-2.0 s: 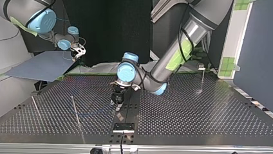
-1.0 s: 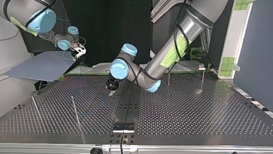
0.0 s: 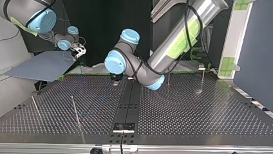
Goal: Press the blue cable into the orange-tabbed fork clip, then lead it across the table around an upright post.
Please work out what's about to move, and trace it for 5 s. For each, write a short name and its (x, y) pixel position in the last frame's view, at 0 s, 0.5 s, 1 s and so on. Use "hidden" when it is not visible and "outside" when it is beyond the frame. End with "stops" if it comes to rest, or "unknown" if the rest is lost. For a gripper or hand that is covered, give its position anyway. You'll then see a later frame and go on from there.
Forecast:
robot's left gripper: (115, 82) (100, 87) (77, 88) (83, 84) (85, 85) (88, 87) (96, 91) (96, 91) (96, 87) (92, 83) (97, 80)

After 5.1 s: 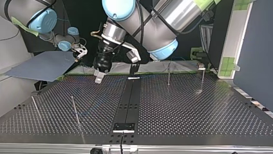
robot's left gripper: (98, 79) (110, 75) (131, 78) (145, 76) (148, 68) (152, 58) (157, 49) (158, 46) stops

